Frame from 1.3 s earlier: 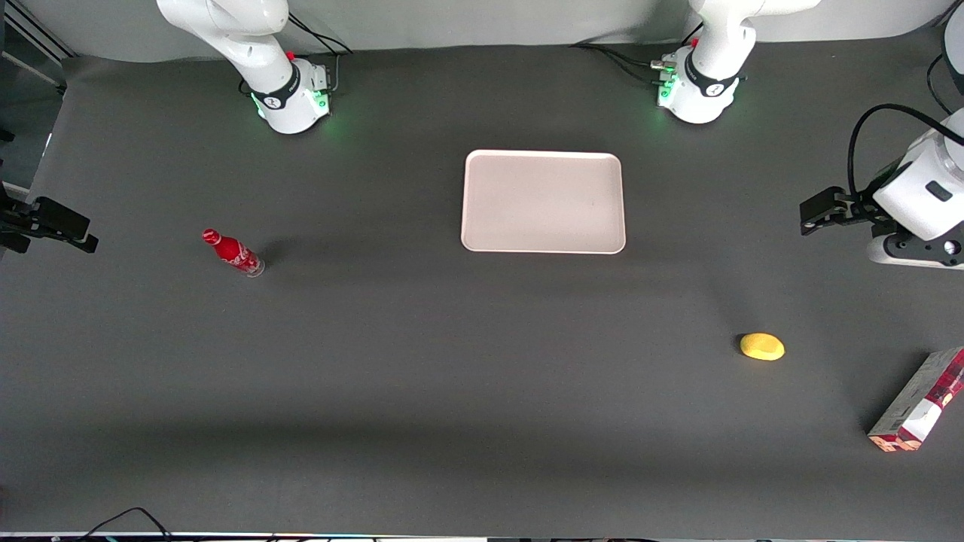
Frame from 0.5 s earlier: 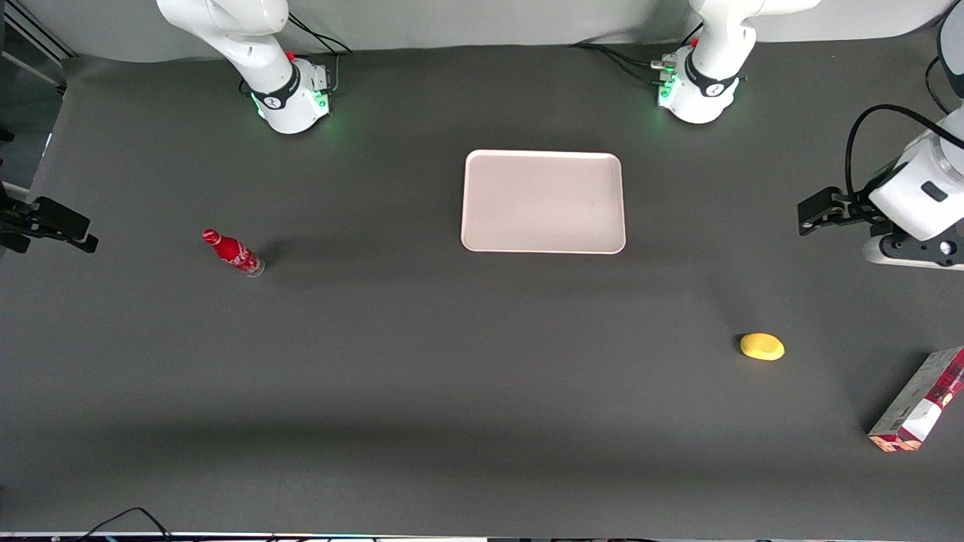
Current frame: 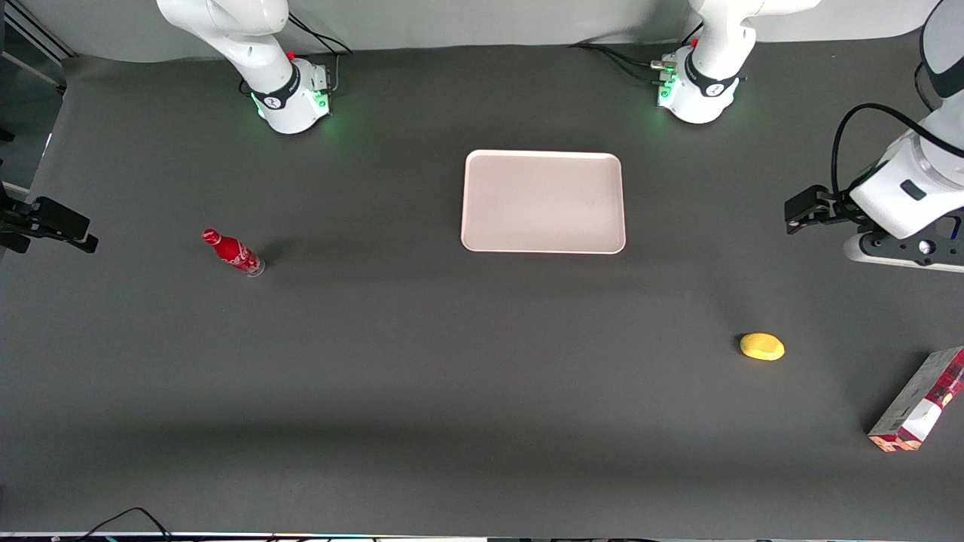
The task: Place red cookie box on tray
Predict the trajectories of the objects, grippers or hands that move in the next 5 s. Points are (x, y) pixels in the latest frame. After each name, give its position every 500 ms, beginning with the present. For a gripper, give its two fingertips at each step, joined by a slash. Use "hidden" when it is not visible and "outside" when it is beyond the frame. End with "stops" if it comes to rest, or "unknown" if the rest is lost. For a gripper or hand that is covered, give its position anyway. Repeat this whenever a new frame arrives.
red cookie box: (923, 397) (923, 397) (923, 397) (923, 397) (923, 397) (923, 397) (923, 397) (923, 397) (921, 397) (946, 409) (905, 365)
gripper: (791, 228)/(856, 234) (806, 228)/(872, 241) (868, 263)/(933, 288) (892, 296)/(947, 330) (923, 344)/outside (922, 361)/outside (909, 362)/(955, 397) (901, 367)/(943, 399) (913, 385)/(923, 392) (937, 400)/(942, 404) outside

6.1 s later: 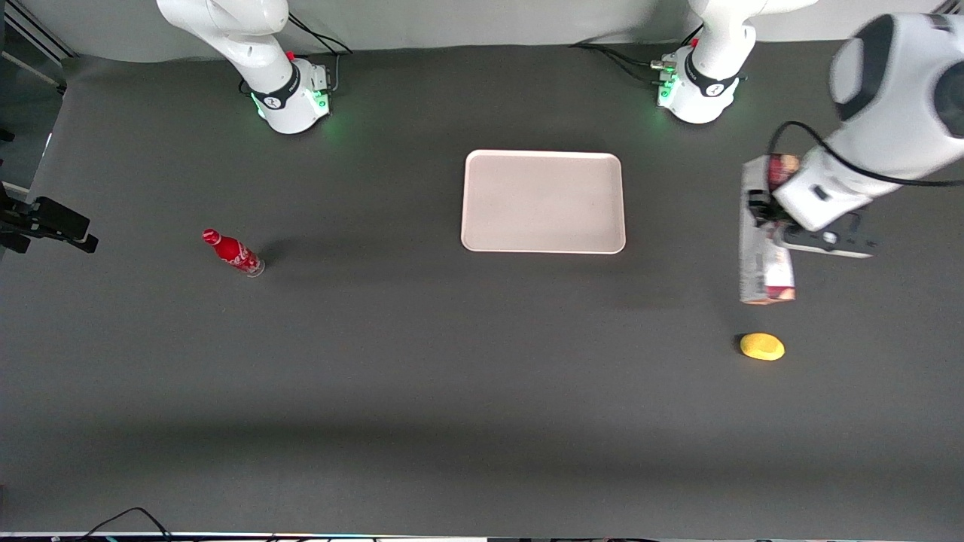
red cookie box: (770, 229) (678, 219) (597, 209) (600, 211) (607, 206) stops
gripper: (758, 222)/(763, 223) (616, 197)/(620, 197) (590, 199)/(594, 200) (593, 203)/(597, 203) (601, 199)/(605, 199) (598, 196)/(602, 197) (591, 193)/(608, 195) (581, 195)/(620, 198) (633, 220)/(680, 224) (746, 269)/(807, 268) (790, 280)/(851, 277)

